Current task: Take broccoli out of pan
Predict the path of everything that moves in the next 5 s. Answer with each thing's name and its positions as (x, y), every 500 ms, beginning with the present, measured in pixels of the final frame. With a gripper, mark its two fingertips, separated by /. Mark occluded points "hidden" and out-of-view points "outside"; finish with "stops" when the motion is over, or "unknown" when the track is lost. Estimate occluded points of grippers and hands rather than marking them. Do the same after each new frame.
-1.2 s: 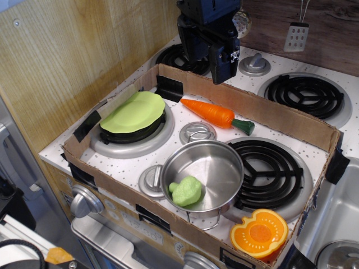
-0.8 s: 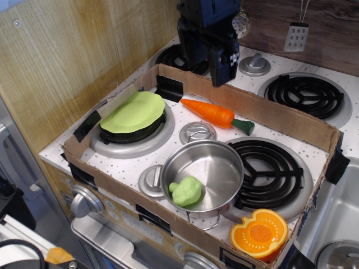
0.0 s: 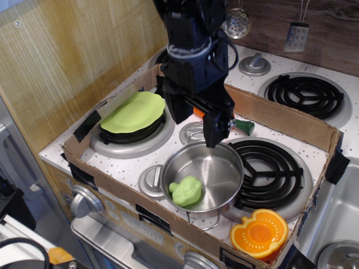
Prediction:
green toy broccoli: (186, 191) (186, 191) (186, 191) (188, 194) (179, 173) (167, 146) (150, 138) (125, 159) (123, 173) (125, 175) (126, 175)
black robot gripper: (179, 122)/(211, 146) (174, 157)/(206, 180) (174, 177)/(208, 201) (180, 187)/(210, 207) (173, 170)/(198, 187) (163, 146)/(184, 160) (147, 139)/(165, 152) (123, 159)/(139, 173) (118, 169)/(136, 187) (119, 138)/(144, 164) (142, 113)/(173, 142)

